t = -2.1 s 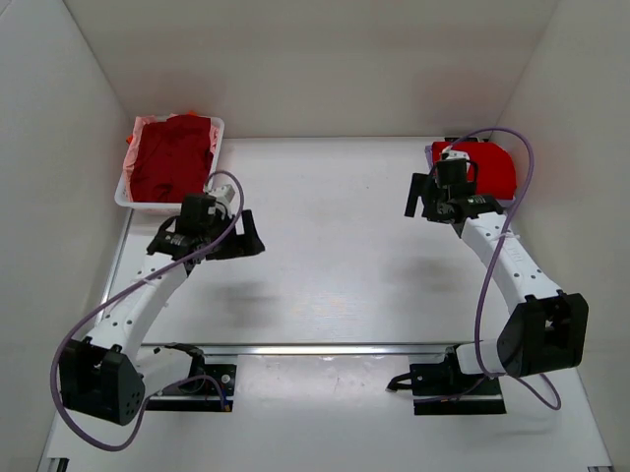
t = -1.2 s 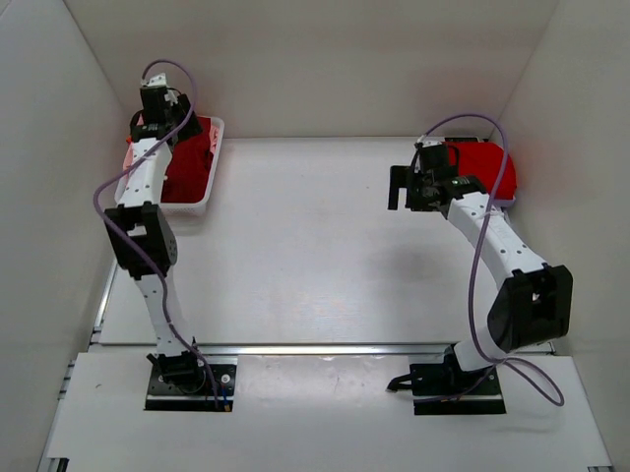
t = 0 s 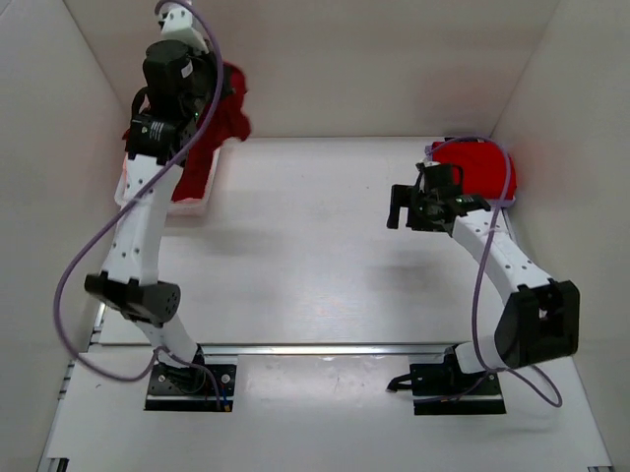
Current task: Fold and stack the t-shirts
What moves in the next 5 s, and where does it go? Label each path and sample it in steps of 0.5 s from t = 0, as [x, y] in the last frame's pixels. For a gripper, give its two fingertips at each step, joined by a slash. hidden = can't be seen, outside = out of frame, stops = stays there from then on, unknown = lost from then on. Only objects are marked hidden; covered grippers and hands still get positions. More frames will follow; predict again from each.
dark red t-shirt: [195, 128] [321, 245] [328, 258] [324, 256] [324, 256] [337, 213] [333, 178] [339, 207] [331, 176] [328, 234] [328, 252]
robot's left gripper: [224, 68]/[224, 68] [265, 171]/[274, 171] [288, 245]/[303, 245] [336, 291]/[353, 294] [350, 293]/[350, 293] [263, 130]/[263, 130] [213, 108]/[213, 108] [244, 105]/[244, 105] [218, 134]/[218, 134] [239, 273]/[239, 273] [246, 275]/[246, 275]
robot's right gripper: [388, 224]/[424, 226] [391, 225]/[426, 229] [389, 252]/[394, 252] [383, 252]/[408, 258] [388, 264]/[391, 264] [446, 174]/[449, 175] [480, 146]/[483, 147] [434, 128]/[437, 128] [458, 148]/[461, 149] [435, 274]/[438, 275] [427, 276]/[430, 276]

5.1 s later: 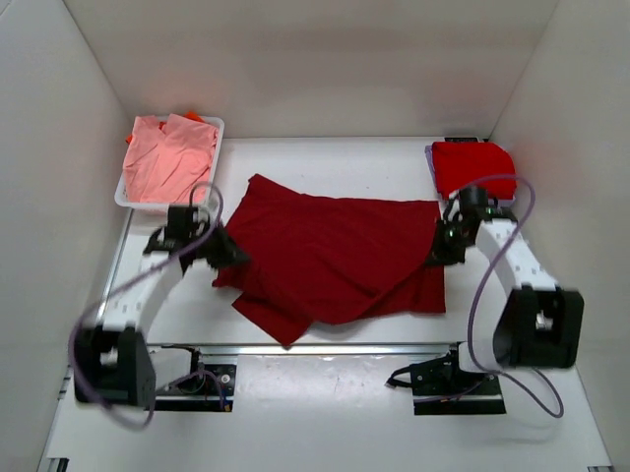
dark red t-shirt: [328, 256] [326, 114] [328, 182] [323, 227] [319, 223] [319, 224] [322, 242] [318, 271] stops
robot's left gripper: [249, 257]/[249, 257] [213, 70]/[213, 70] [245, 246]/[245, 246] [242, 262]/[242, 262] [237, 270]/[237, 270] [225, 170]/[225, 170] [213, 161]/[213, 161] [252, 251]/[260, 247] [235, 231]/[245, 229] [232, 240]/[240, 238] [234, 248]/[243, 246]
robot's right gripper: [426, 262]/[429, 263] [458, 102]/[461, 103] [425, 249]/[427, 250] [428, 266]/[430, 267] [425, 277]/[427, 277] [466, 204]/[469, 204] [460, 189]/[463, 189] [431, 240]/[433, 241] [425, 245]/[427, 246] stops

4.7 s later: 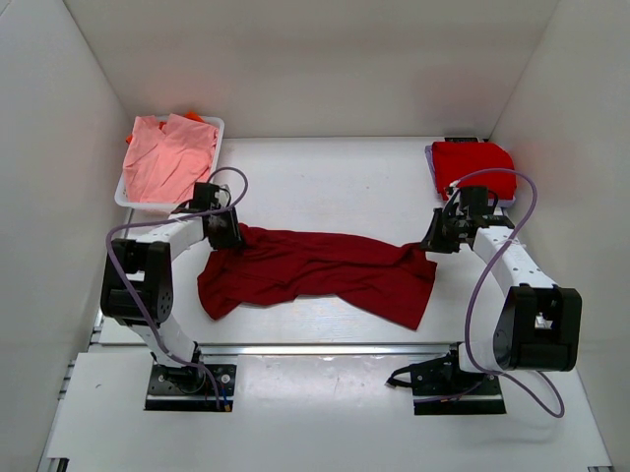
dark red t-shirt: [318, 271] [318, 271] [318, 271] [313, 240] [316, 254] [318, 264] [318, 264] [318, 264] [318, 264] [318, 264] [319, 257]
robot's left gripper: [234, 245]/[242, 243] [232, 249]/[243, 246] [240, 248]/[240, 248] [225, 172]/[225, 172] [238, 205]/[238, 205] [238, 261]/[247, 258] [236, 247]/[246, 244] [239, 250]/[250, 246] [235, 245]/[248, 242] [238, 255]/[249, 253] [249, 253]/[249, 253]
robot's right gripper: [421, 247]/[424, 247] [420, 247]/[423, 247] [419, 247]/[422, 248] [419, 235]/[422, 236] [421, 238]/[423, 239] [418, 252]/[421, 253] [417, 256]/[419, 256] [415, 256]/[418, 257] [414, 259]/[416, 259] stops

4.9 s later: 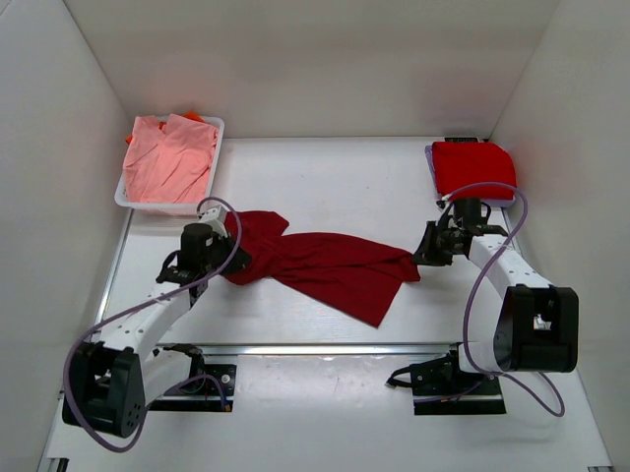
dark red t-shirt: [318, 264] [322, 230] [311, 209] [311, 205] [317, 174] [319, 190] [322, 228] stops
robot's left gripper: [249, 256]/[249, 256] [216, 137]/[216, 137] [157, 112]/[157, 112] [234, 119]/[234, 119] [200, 75]/[200, 75] [230, 220]/[230, 220] [235, 259]/[235, 259] [230, 261]/[230, 261] [229, 249]/[229, 249] [231, 243]/[234, 241] [223, 229]/[232, 224]
robot's right gripper: [412, 261]/[414, 261] [437, 190]/[440, 191] [479, 154]/[482, 154] [425, 153]/[427, 153] [478, 92]/[482, 93] [434, 244]/[436, 244] [433, 281]/[435, 282] [430, 274]/[432, 275] [424, 259]/[427, 260] [427, 253]/[433, 254] [436, 226]/[442, 227]

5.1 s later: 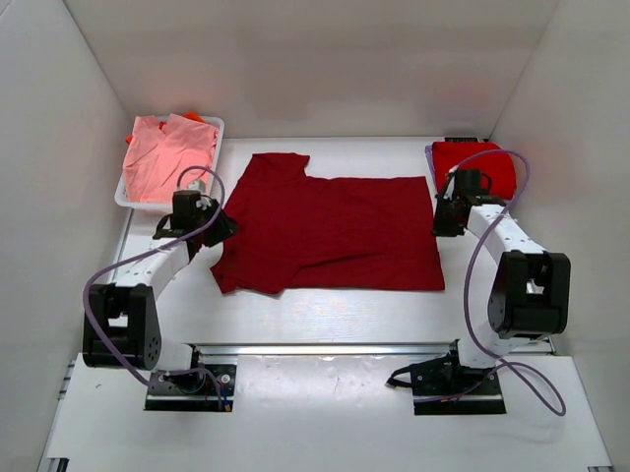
dark red t-shirt: [322, 229] [322, 229] [317, 244] [320, 253] [320, 253] [320, 253] [320, 253] [320, 253] [320, 253] [322, 255] [323, 268]
robot's left gripper: [229, 233]/[237, 229] [243, 260]/[250, 258] [236, 284]/[241, 282] [235, 210]/[248, 208] [239, 187]/[256, 184] [243, 168]/[260, 167] [259, 181]/[259, 181] [258, 186]/[258, 186] [257, 187]/[257, 187] [248, 177]/[248, 177] [239, 221]/[239, 221]
robot's right gripper: [432, 233]/[434, 233] [406, 257]/[408, 258] [405, 277]/[408, 277] [406, 235]/[423, 239] [405, 220]/[423, 223] [406, 217]/[424, 221] [416, 211]/[438, 218] [418, 198]/[436, 204] [424, 199]/[426, 199] [424, 198]/[426, 198] [433, 231]/[435, 231]

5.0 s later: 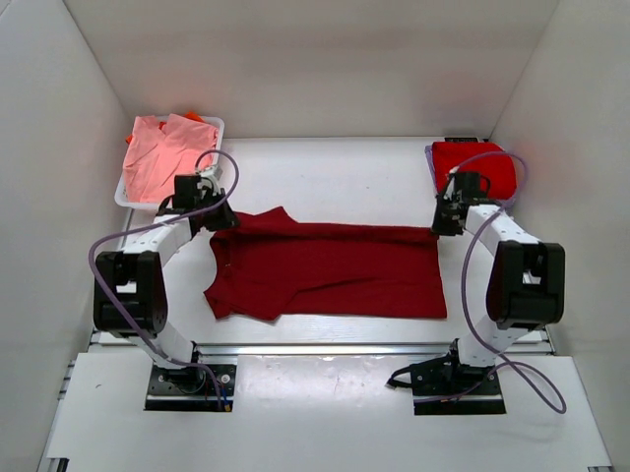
dark red t-shirt: [323, 268] [324, 272] [324, 273] [324, 273] [324, 273] [324, 273] [324, 273] [324, 274] [324, 275] [325, 266] [319, 252]
robot's left gripper: [239, 221]/[239, 221] [233, 231]/[233, 231] [227, 246]/[231, 246] [220, 254]/[230, 251] [266, 238]/[275, 236] [252, 236]/[261, 233] [245, 243]/[253, 240] [244, 244]/[252, 241] [268, 279]/[275, 278] [287, 248]/[292, 247] [306, 193]/[309, 193]
robot's right gripper: [433, 231]/[435, 231] [435, 243]/[438, 243] [437, 253]/[441, 254] [438, 253]/[440, 254] [407, 244]/[410, 244] [360, 243]/[362, 243] [328, 255]/[330, 255] [312, 281]/[313, 280] [369, 239]/[371, 239] [395, 257]/[397, 257] [342, 287]/[344, 288]

